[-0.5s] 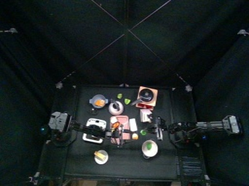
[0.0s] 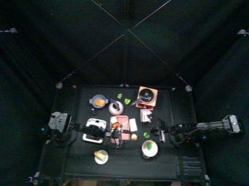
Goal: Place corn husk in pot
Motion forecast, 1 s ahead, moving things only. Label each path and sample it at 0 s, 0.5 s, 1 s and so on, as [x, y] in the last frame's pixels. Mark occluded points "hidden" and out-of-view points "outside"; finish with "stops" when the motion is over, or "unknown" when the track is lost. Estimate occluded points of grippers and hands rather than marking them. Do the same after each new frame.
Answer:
green corn husk: [147, 135] [149, 140] [150, 143]
robot's right gripper: [151, 134] [153, 141] [153, 141]

